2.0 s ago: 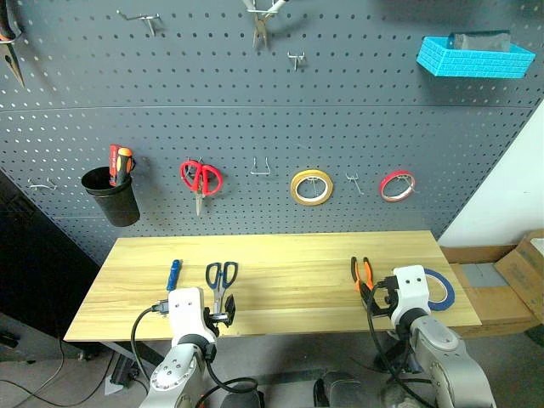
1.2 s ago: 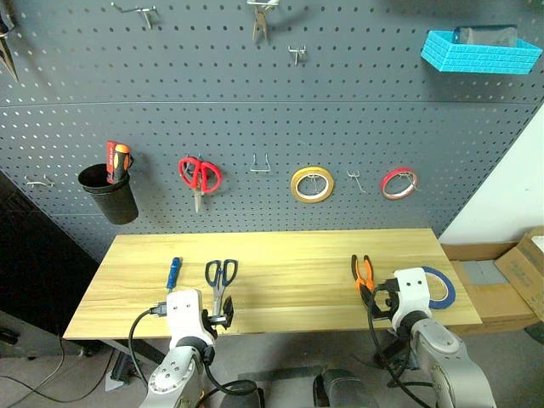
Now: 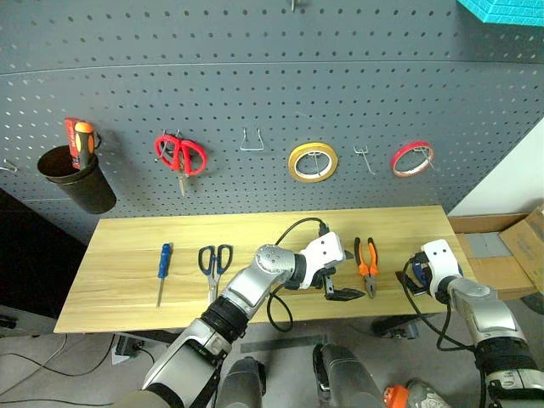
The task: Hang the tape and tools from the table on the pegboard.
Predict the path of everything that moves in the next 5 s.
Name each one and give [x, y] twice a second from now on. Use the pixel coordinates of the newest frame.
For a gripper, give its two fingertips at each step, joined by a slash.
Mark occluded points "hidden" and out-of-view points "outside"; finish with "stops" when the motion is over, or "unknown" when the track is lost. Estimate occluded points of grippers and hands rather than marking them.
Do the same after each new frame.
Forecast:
blue tape roll: [438, 269] [433, 264] [433, 264] [393, 223] [352, 179] [358, 175] [364, 171] [361, 174] [356, 186] [357, 180] [364, 163]
blue-handled scissors: [214, 272] [212, 271] [214, 271] [212, 277] [216, 282] [217, 283] [218, 284] [218, 284] [218, 284] [216, 278] [214, 267]
left gripper: [354, 256]/[366, 294] [358, 259]/[367, 299] [361, 253]/[371, 292] [315, 234]/[340, 262] [285, 209]/[316, 227] [283, 203]/[315, 221] [282, 198]/[315, 215] [281, 196]/[313, 213] [280, 196]/[313, 212] [276, 243]/[305, 263] [275, 277]/[296, 310]
right gripper: [396, 273]/[437, 263] [401, 272]/[437, 266] [415, 276]/[426, 269] [370, 246]/[378, 236] [329, 204]/[339, 194] [335, 197]/[345, 188] [341, 190]/[351, 181] [337, 192]/[347, 184] [333, 200]/[359, 186] [336, 250]/[374, 237] [352, 258]/[389, 251]

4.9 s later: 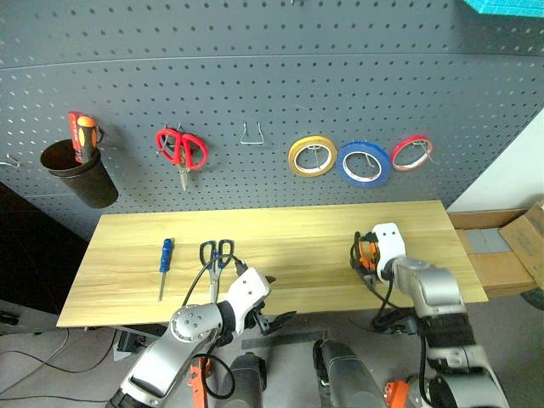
blue tape roll: [364, 164] [366, 161] [363, 159] [374, 160] [376, 162] [379, 162] [379, 160] [380, 160] [380, 160] [382, 157] [383, 157]
orange and black pliers: [367, 261] [369, 258] [368, 258] [309, 160] [266, 82] [255, 60] [254, 97] [264, 61] [270, 55] [269, 76] [267, 90]
blue-handled scissors: [215, 268] [212, 266] [211, 265] [217, 262] [218, 261] stops
blue-handled screwdriver: [164, 267] [158, 267] [157, 266] [165, 261] hidden hidden hidden hidden [167, 257] [167, 256] hidden
left gripper: [276, 279]/[297, 312] [271, 269]/[292, 300] [273, 268]/[296, 298] [234, 236]/[269, 255] [215, 192]/[253, 207] [223, 170]/[256, 188] [224, 165]/[258, 182] [219, 164]/[253, 180] [217, 160]/[251, 176] [217, 166]/[251, 183] [217, 183]/[251, 197]
right gripper: [351, 259]/[389, 252] [355, 252]/[387, 248] [358, 247]/[377, 243] [290, 161]/[325, 143] [242, 83]/[285, 63] [230, 55]/[275, 38] [234, 101]/[276, 84] [240, 54]/[287, 39] [246, 44]/[293, 31] [257, 80]/[298, 64] [277, 122]/[317, 100]

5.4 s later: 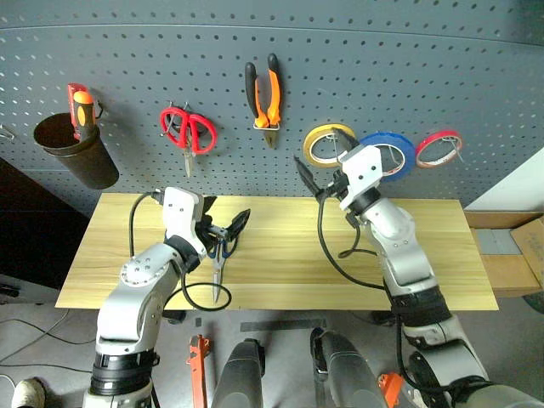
blue tape roll: [385, 156] [375, 158] [371, 158] [367, 157] [373, 161] [373, 175] [369, 182] [363, 182] [360, 171] [372, 154] [372, 148]
orange and black pliers: [265, 102] [262, 107] [258, 109] [254, 109] [262, 112] [271, 128] [272, 138] [266, 140] [257, 127] [251, 101] [247, 94]
blue-handled scissors: [219, 257] [218, 259] [217, 260] [216, 261] [217, 245] [204, 195] [204, 179] [205, 180] [192, 162] [176, 146] [171, 141]
left gripper: [217, 196]/[251, 209] [201, 245]/[241, 250] [192, 269]/[232, 269] [202, 273]/[221, 274] [206, 260]/[215, 261] [193, 215]/[203, 217] [197, 200]/[207, 201] [189, 218]/[221, 219] [141, 269]/[186, 269] [137, 243]/[180, 243] [153, 238]/[171, 239]
right gripper: [294, 156]/[333, 128] [281, 250]/[300, 211] [282, 294]/[289, 251] [284, 293]/[292, 252] [286, 268]/[302, 228] [279, 237]/[302, 199] [280, 222]/[305, 186] [279, 228]/[304, 192] [236, 278]/[251, 234] [225, 260]/[243, 220] [225, 252]/[244, 215]

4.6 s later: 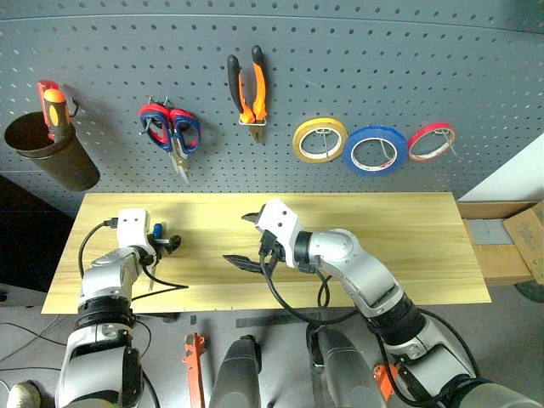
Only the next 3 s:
blue tape roll: [375, 150] [371, 148] [373, 150] [374, 164] [380, 172] stops
orange and black pliers: [250, 95] [246, 94] [247, 95] [265, 110] [278, 118] stops
blue-handled scissors: [173, 143] [171, 141] [167, 145] [191, 150] [205, 154] stops
blue-handled screwdriver: [156, 253] [161, 252] [164, 255] [124, 181] [97, 84] [92, 95] hidden
left gripper: [136, 238]/[179, 238] [157, 238]/[169, 239] [159, 244]/[171, 246] [119, 167]/[134, 169] [89, 66]/[104, 66] [83, 76]/[98, 76] [63, 97]/[108, 96]
right gripper: [223, 256]/[241, 218] [225, 251]/[245, 214] [243, 251]/[262, 214] [229, 219]/[258, 182] [208, 177]/[241, 144] [213, 172]/[248, 141] [217, 177]/[251, 148]

